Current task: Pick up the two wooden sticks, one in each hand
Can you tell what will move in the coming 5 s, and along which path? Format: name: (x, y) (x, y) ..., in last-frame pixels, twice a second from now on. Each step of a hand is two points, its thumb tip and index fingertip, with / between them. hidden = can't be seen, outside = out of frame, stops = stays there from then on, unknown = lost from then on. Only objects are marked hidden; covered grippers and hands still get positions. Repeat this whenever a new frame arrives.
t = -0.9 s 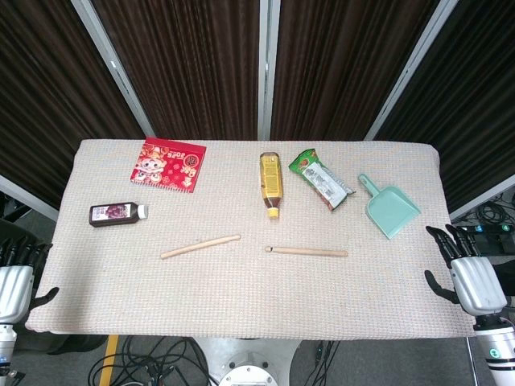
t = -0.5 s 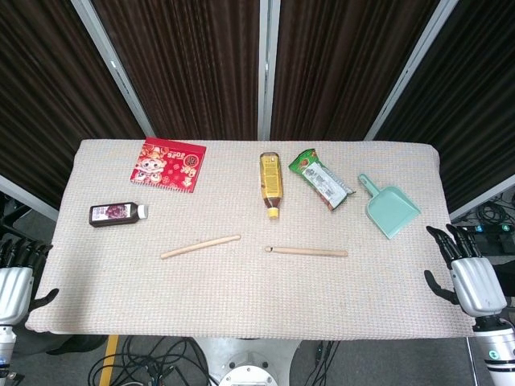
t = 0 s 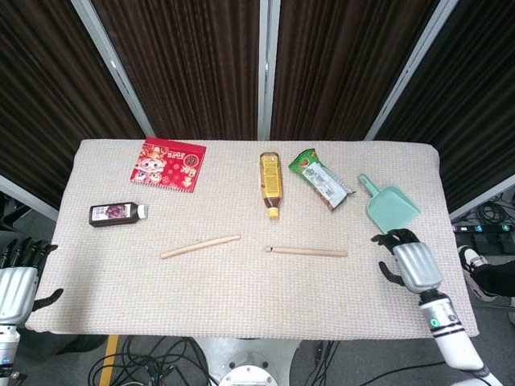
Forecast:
wooden stick: (307, 252) (307, 252) (306, 251) (305, 251) (305, 248) (313, 235) (334, 222) (344, 215) stops
left robot hand: (63, 290)/(57, 246) (60, 292)/(55, 248) (58, 293)/(52, 249) (55, 294)/(50, 249) (59, 289)/(55, 246) (90, 268)/(90, 233) (141, 259)/(143, 235) (173, 257)/(176, 240) (174, 259)/(176, 244) stops
right robot hand: (381, 263)/(373, 240) (341, 257)/(335, 241) (335, 256)/(330, 244) (330, 256)/(325, 246) (330, 253)/(325, 244) (340, 242)/(336, 232) (362, 231)/(359, 221) (374, 227)/(371, 216) stops

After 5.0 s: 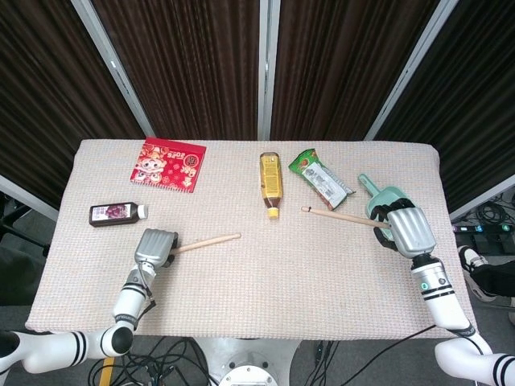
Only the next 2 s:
wooden stick: (346, 218) (352, 217) (330, 236) (275, 256) (250, 253)
wooden stick: (201, 244) (204, 243) (214, 236) (239, 237) (249, 237)
left robot hand: (174, 257)/(177, 245) (176, 255)/(178, 244) (186, 252)/(187, 242) (209, 253)/(212, 242) (220, 256)/(222, 244)
right robot hand: (376, 229)/(373, 218) (380, 229)/(377, 219) (356, 248)/(353, 237) (301, 266)/(296, 256) (277, 262)/(272, 253)

